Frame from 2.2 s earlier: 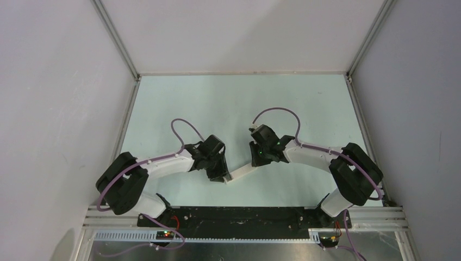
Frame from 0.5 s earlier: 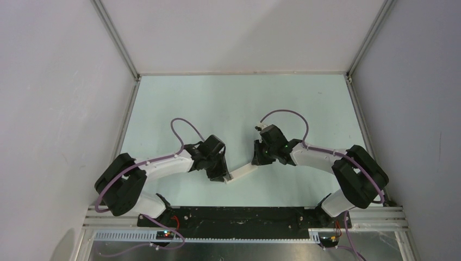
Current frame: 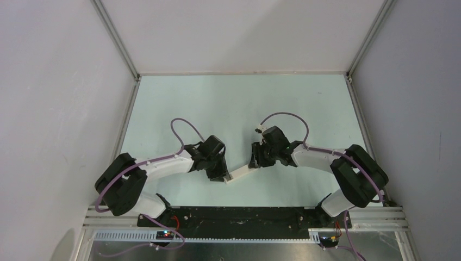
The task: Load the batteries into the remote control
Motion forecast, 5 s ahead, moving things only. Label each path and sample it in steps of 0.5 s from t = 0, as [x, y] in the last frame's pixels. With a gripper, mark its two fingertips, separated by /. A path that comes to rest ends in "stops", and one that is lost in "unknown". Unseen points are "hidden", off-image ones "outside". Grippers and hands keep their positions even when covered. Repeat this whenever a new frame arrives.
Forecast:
robot's left gripper: [225, 179]/[230, 178] [224, 179]/[229, 177] [223, 176]/[228, 175] [223, 172]/[228, 171] [223, 170]/[229, 169] stops
robot's right gripper: [250, 166]/[256, 165] [252, 166]/[256, 166] [254, 167]/[257, 167] [257, 170]/[259, 170] [253, 171]/[258, 172] [254, 172]/[255, 172] [255, 172]/[256, 172] [253, 172]/[256, 173] stops

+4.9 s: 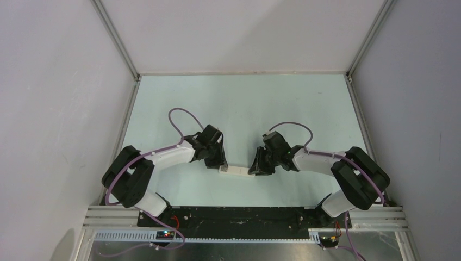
robot's left gripper: [222, 169]/[228, 167] [222, 169]/[228, 167] [222, 169]/[228, 167] [223, 168]/[228, 167] [223, 168]/[229, 167] [223, 168]/[228, 167] [223, 168]/[228, 166] [223, 168]/[228, 167] [226, 172]/[231, 171] [230, 176]/[236, 175] [228, 172]/[238, 170]
robot's right gripper: [249, 174]/[253, 175] [248, 174]/[254, 175] [248, 174]/[254, 175] [248, 174]/[254, 175] [245, 173]/[255, 175] [244, 174]/[256, 176] [245, 173]/[257, 175] [245, 171]/[258, 173] [246, 162]/[260, 166] [247, 157]/[261, 160] [250, 157]/[264, 157]

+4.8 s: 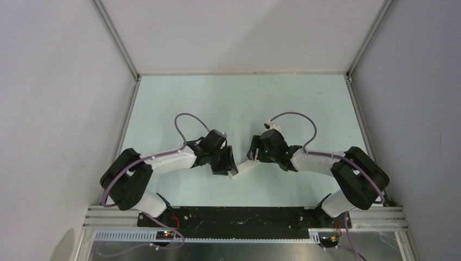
robot's right gripper: [249, 156]/[263, 157] [253, 160]/[266, 159] [252, 162]/[262, 160] [252, 164]/[261, 163] [253, 172]/[264, 171] [259, 170]/[272, 169] [260, 168]/[271, 167] [257, 165]/[267, 164] [255, 163]/[264, 162] stops

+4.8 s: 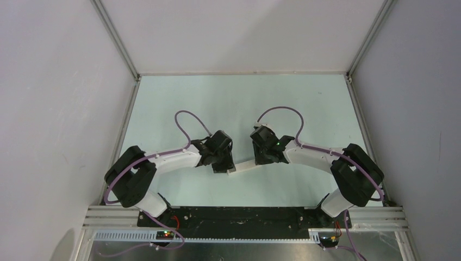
white remote control: [243, 167] [243, 167] [243, 167] [243, 167] [243, 167] [246, 167] [247, 167] [247, 167] [242, 160] [233, 146] [226, 133]
robot's left gripper: [227, 171]/[235, 169] [228, 171]/[235, 170] [228, 171]/[235, 169] [226, 170]/[234, 167] [211, 157]/[224, 154] [203, 151]/[216, 148] [200, 150]/[213, 146] [195, 153]/[211, 148] [193, 154]/[209, 149] [192, 152]/[208, 149] [213, 127]/[224, 130]
robot's right gripper: [256, 162]/[261, 162] [256, 162]/[260, 162] [256, 163]/[260, 162] [255, 162]/[263, 162] [254, 148]/[263, 147] [256, 164]/[262, 161] [256, 170]/[266, 168] [246, 176]/[259, 171] [247, 178]/[253, 175] [240, 168]/[245, 167] [228, 146]/[229, 146]

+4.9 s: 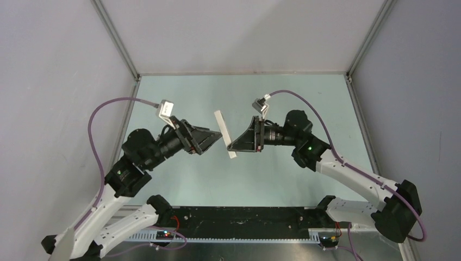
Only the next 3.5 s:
white remote control: [225, 134] [229, 129] [229, 132] [221, 138] [212, 157] [211, 164] stops
robot's left gripper: [210, 129]/[222, 132] [222, 118]/[228, 122] [225, 119]/[226, 119] [215, 128]/[220, 127] [207, 152]/[213, 150] [204, 158]/[215, 156] [194, 149]/[214, 145] [150, 143]/[168, 137]
robot's right gripper: [228, 147]/[229, 148] [233, 143]/[231, 144] [230, 146]/[229, 146] [239, 147]/[249, 147] [259, 157]/[274, 157] [261, 160]/[276, 160] [275, 161]/[294, 165] [318, 149]/[341, 159]

